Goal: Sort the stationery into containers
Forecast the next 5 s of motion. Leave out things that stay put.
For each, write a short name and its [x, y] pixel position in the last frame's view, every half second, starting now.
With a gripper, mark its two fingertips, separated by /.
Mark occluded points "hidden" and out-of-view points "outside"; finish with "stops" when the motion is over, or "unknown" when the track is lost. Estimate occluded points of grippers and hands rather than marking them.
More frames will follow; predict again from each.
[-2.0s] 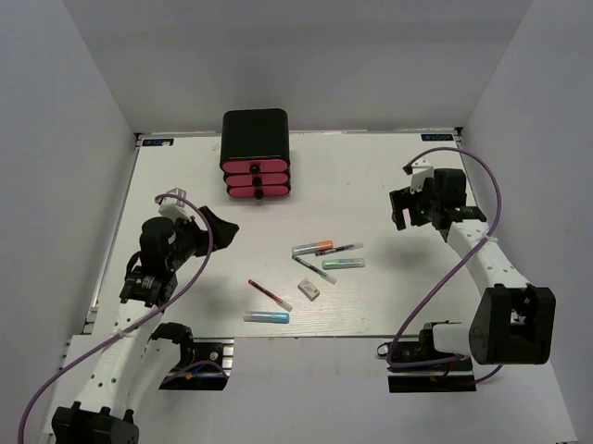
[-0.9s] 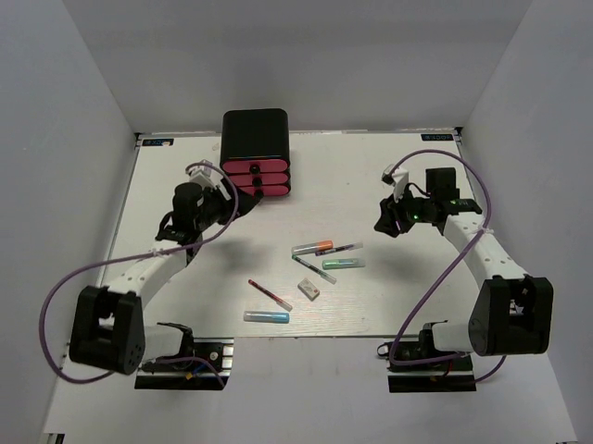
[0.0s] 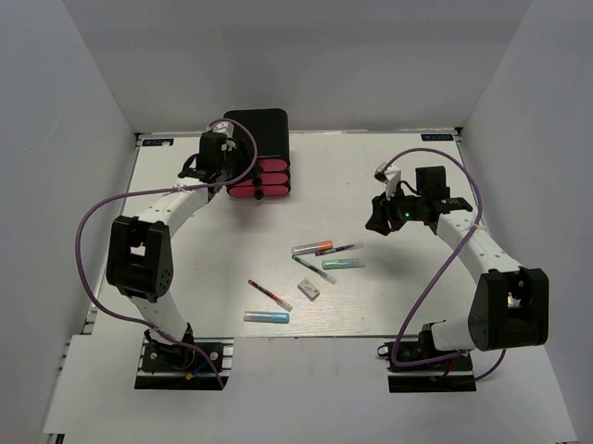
pink top drawer: [256, 166] [255, 165] [254, 176] stops
robot's left gripper: [245, 175]/[261, 169] [251, 171]/[259, 169] [248, 193]/[258, 192] [242, 193]/[264, 190] [231, 206]/[255, 204] [220, 234]/[244, 229] [220, 242]/[243, 235] [229, 241]/[249, 232] [232, 236]/[252, 227] [234, 236]/[254, 228] [240, 226]/[257, 219]
robot's right gripper: [366, 226]/[375, 217] [365, 226]/[373, 218] [361, 229]/[369, 219] [348, 257]/[349, 232] [333, 295]/[319, 272] [314, 296]/[300, 274] [311, 294]/[301, 280] [285, 240]/[282, 220] [266, 179]/[267, 159] [264, 175]/[264, 151] [265, 170]/[266, 146]

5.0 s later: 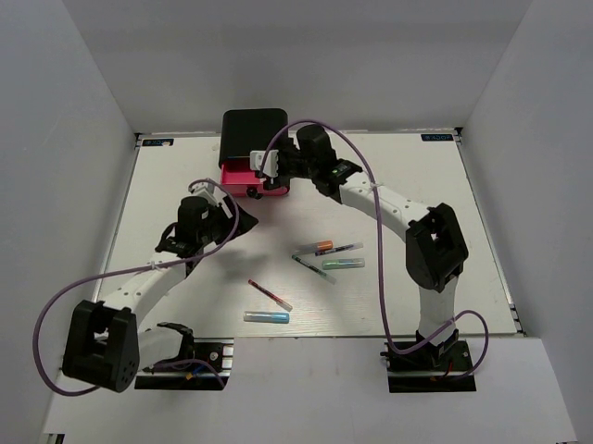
pink top drawer: [254, 178] [254, 177] [254, 173] [255, 168] [255, 164] stops
robot's left gripper: [239, 228]/[257, 220] [245, 201]/[261, 195] [246, 185]/[262, 178] [244, 177]/[260, 170] [244, 173]/[259, 166] [245, 176]/[262, 168] [249, 178]/[265, 172] [249, 176]/[264, 171] [249, 176]/[263, 172] [242, 200]/[260, 195] [242, 197]/[261, 191]
robot's right gripper: [265, 171]/[265, 145] [295, 172]/[299, 154] [320, 202]/[325, 183] [327, 218]/[333, 199] [330, 226]/[336, 208] [332, 232]/[338, 214] stops

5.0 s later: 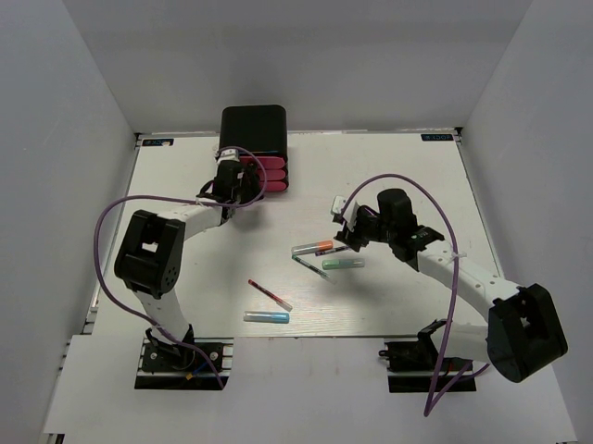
robot's left gripper: [242, 196]/[261, 190] [243, 175]/[260, 168] [243, 168]/[260, 159] [243, 178]/[259, 168] [247, 183]/[262, 174] [253, 183]/[264, 175] [248, 179]/[257, 172] [250, 177]/[256, 172] [247, 193]/[253, 188] [239, 200]/[256, 188] [228, 197]/[231, 195]
robot's right gripper: [334, 237]/[340, 218] [334, 237]/[340, 218] [335, 238]/[341, 220] [335, 239]/[341, 220] [336, 241]/[342, 222] [339, 240]/[345, 222] [339, 240]/[345, 222] [339, 240]/[346, 221] [339, 240]/[346, 221] [338, 243]/[345, 220] [339, 262]/[337, 250]

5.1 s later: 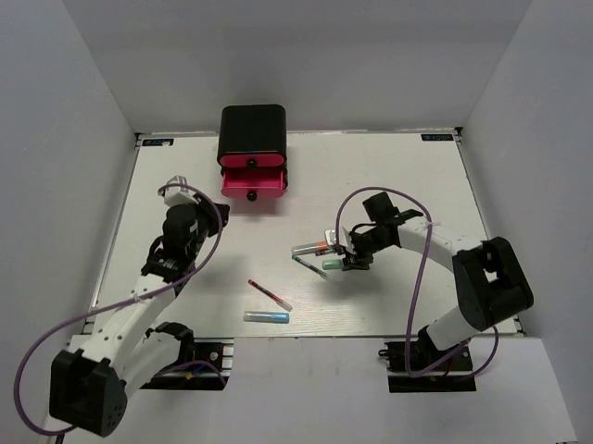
green highlighter: [344, 264] [344, 264] [323, 227] [287, 181] [266, 181] [258, 185] stops
robot's left gripper: [224, 207]/[227, 205] [225, 258]/[241, 249] [230, 278]/[245, 267] [232, 288]/[246, 274] [233, 292]/[247, 277] [234, 297]/[249, 281] [236, 300]/[252, 283] [240, 307]/[255, 294] [248, 271]/[265, 271] [246, 267]/[263, 267] [246, 301]/[262, 287]
robot's right gripper: [342, 269]/[338, 254] [346, 274]/[341, 257] [340, 259]/[340, 257] [283, 178]/[283, 174] [256, 174]/[256, 170] [254, 180]/[256, 168] [264, 177]/[266, 166] [292, 226]/[292, 218] [316, 258]/[312, 237] [314, 251]/[309, 233] [313, 246]/[312, 241]

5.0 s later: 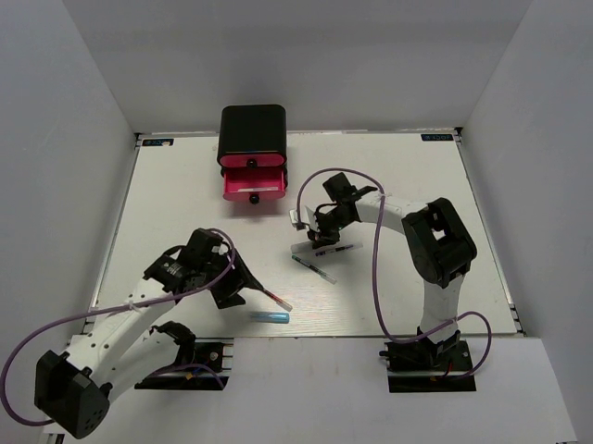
orange highlighter: [311, 245] [300, 220] [280, 181] [264, 176] [260, 182] stops
robot's left gripper: [246, 301]/[262, 288] [251, 274]/[264, 261] [246, 231]/[265, 223] [240, 216]/[258, 208] [238, 213]/[256, 205] [241, 211]/[259, 203] [242, 208]/[259, 200] [244, 216]/[260, 209] [240, 220]/[257, 212] [234, 224]/[251, 216] [231, 227]/[248, 218]
robot's right gripper: [313, 246]/[312, 241] [303, 227]/[302, 220] [282, 178]/[282, 170] [261, 178]/[261, 171] [258, 181]/[259, 167] [269, 172]/[269, 166] [305, 245]/[302, 231] [302, 265]/[295, 249] [289, 309]/[280, 297] [276, 321]/[270, 308] [276, 315]/[273, 307]

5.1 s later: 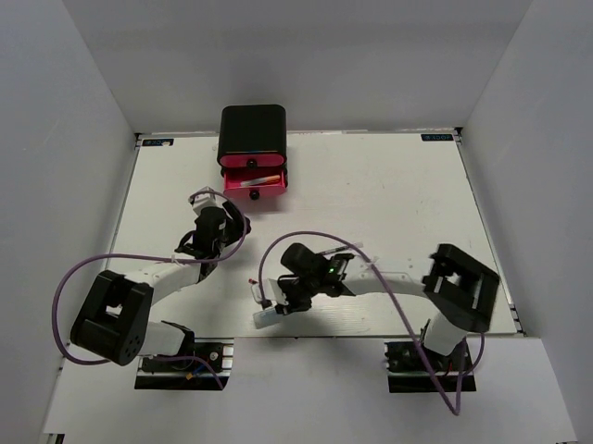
blue highlighter: [275, 316] [291, 240] [267, 189] [254, 180] [253, 182] [250, 180] [248, 175] hidden hidden hidden hidden
robot's left gripper: [230, 228]/[247, 219] [229, 227]/[247, 218] [230, 225]/[248, 216] [232, 223]/[249, 214] [236, 219]/[252, 210] [242, 205]/[258, 196] [250, 189]/[266, 179] [248, 185]/[263, 174] [249, 180]/[263, 168] [248, 192]/[262, 181] [235, 200]/[248, 184]
robot's right gripper: [282, 311]/[280, 304] [298, 242]/[298, 235] [272, 189]/[273, 182] [258, 178]/[257, 170] [257, 181]/[257, 167] [276, 171]/[278, 161] [316, 186]/[320, 176] [325, 190]/[329, 180] [327, 191]/[331, 181] [329, 193]/[333, 184] [330, 197]/[334, 188]

